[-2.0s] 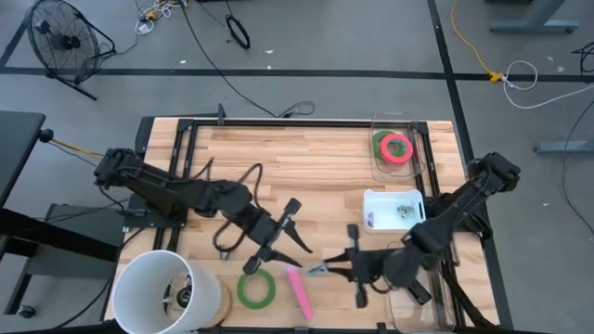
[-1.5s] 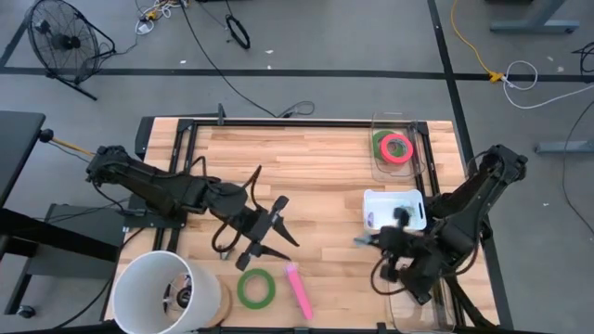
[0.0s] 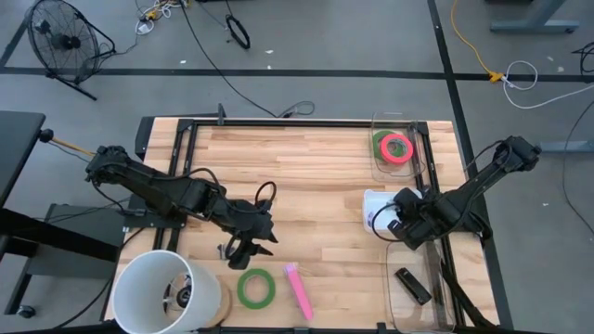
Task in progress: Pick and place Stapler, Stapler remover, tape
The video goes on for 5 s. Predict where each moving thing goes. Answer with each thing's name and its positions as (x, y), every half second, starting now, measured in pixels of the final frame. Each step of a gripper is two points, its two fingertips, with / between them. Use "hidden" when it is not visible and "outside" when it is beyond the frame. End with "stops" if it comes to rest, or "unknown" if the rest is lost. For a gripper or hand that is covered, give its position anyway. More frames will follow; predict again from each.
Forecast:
robot's left gripper: (277, 243)/(273, 255) (276, 236)/(274, 247) (234, 226)/(239, 232) (221, 237)/(227, 242) (217, 245)/(223, 249) (215, 245)/(221, 248) (225, 243)/(230, 246) (231, 238)/(231, 238) (235, 233)/(235, 233) (245, 230)/(245, 230) (239, 239)/(241, 241)
robot's right gripper: (397, 208)/(399, 206) (385, 217)/(392, 208) (361, 221)/(365, 210) (357, 228)/(360, 217) stops

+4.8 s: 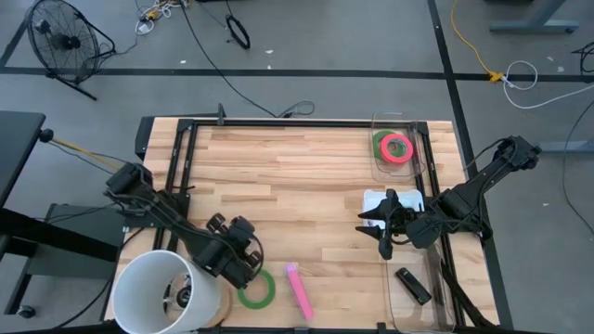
black and metal staple remover: hidden hidden hidden hidden hidden hidden (317, 237) (319, 245) (320, 252) (319, 257) (318, 261)
robot's left gripper: (247, 234)/(247, 234) (241, 243)/(243, 253) (247, 241)/(244, 253) (247, 243)/(244, 254) (251, 242)/(251, 244) (290, 238)/(290, 241) (323, 248)/(323, 251) (326, 257)/(324, 260) (322, 267)/(320, 270) (319, 272)/(318, 275) (319, 275)/(317, 278)
robot's right gripper: (356, 228)/(358, 217) (356, 228)/(358, 217) (354, 230)/(356, 218) (351, 233)/(353, 222) (350, 233)/(352, 221) (350, 233)/(352, 221) (345, 236)/(346, 223) (337, 257)/(334, 241) (328, 260)/(322, 238) (325, 264)/(318, 245) (323, 266)/(317, 249)

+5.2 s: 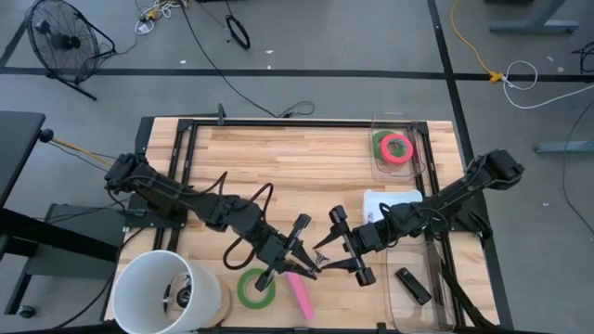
black and metal staple remover: (318, 262) (315, 266) (313, 269) (329, 257) (344, 245) hidden hidden hidden hidden hidden hidden
robot's left gripper: (319, 274)/(317, 277) (316, 279)/(314, 282) (315, 281)/(311, 285) (320, 272)/(309, 289) (313, 252)/(305, 270) (310, 235)/(305, 252) (308, 235)/(303, 252) (305, 237)/(300, 253) (303, 237)/(299, 254) (297, 258)/(290, 271) (293, 275)/(284, 285)
robot's right gripper: (322, 268)/(314, 249) (311, 271)/(306, 260) (310, 270)/(309, 268) (311, 267)/(311, 264) (337, 251)/(337, 249) (376, 222)/(377, 220) (405, 206)/(406, 205) (404, 201)/(405, 199) (399, 205)/(408, 193) (382, 216)/(388, 203) (378, 216)/(384, 203)

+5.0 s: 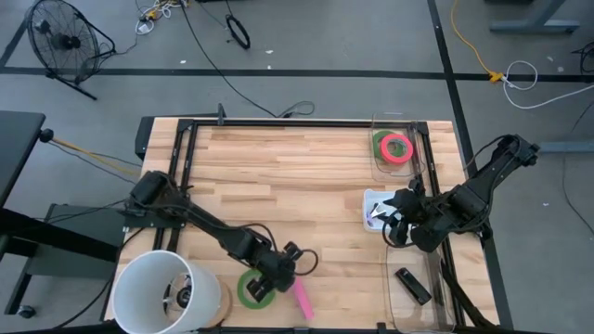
robot's left gripper: (293, 275)/(284, 285) (297, 269)/(288, 277) (295, 272)/(287, 280) (296, 274)/(288, 282) (301, 276)/(294, 285) (301, 280)/(296, 286) (299, 279)/(299, 280) (298, 285)/(298, 286) (295, 281)/(287, 293) (300, 280)/(289, 297) (302, 277)/(292, 294)

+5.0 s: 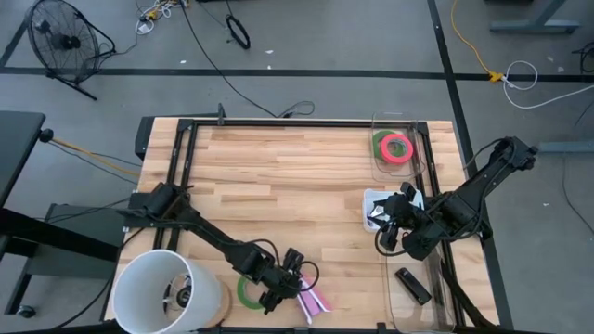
pink stapler: (307, 296) (309, 294) (312, 291) (314, 287) (315, 286) (315, 286) (315, 286) (314, 290) stops
robot's left gripper: (302, 277)/(292, 294) (303, 274)/(294, 291) (304, 269)/(296, 287) (305, 264)/(298, 282) (310, 266)/(304, 285) (317, 268)/(312, 288) (309, 251)/(308, 270) (304, 257)/(303, 276) (303, 271)/(301, 290) (325, 271)/(322, 292) (333, 275)/(330, 294)

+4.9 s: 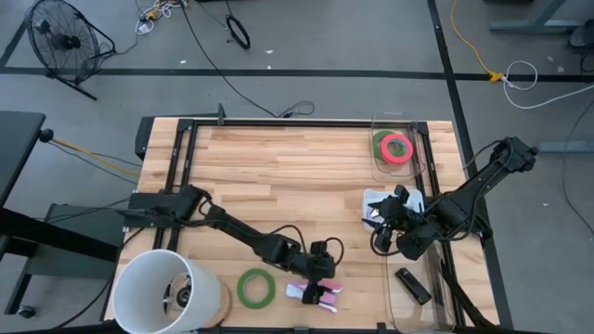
pink stapler: (313, 294) (313, 294) (312, 293) (314, 280) (313, 279) (313, 279) (313, 279) (313, 279) (314, 277) (314, 275) (326, 261)
robot's left gripper: (332, 274)/(330, 293) (331, 272)/(329, 292) (328, 274)/(327, 284) (330, 267)/(330, 267) (332, 260)/(331, 262) (327, 251)/(327, 253) (306, 278)/(305, 288) (302, 271)/(302, 291) (301, 267)/(302, 286) (302, 269)/(302, 280) (311, 257)/(311, 268)
robot's right gripper: (362, 219)/(368, 205) (362, 219)/(368, 206) (362, 219)/(368, 206) (362, 219)/(368, 206) (362, 219)/(368, 206) (362, 220)/(367, 206) (361, 220)/(366, 207) (360, 221)/(365, 207) (360, 221)/(365, 208) (359, 222)/(365, 208) (353, 242)/(355, 228)

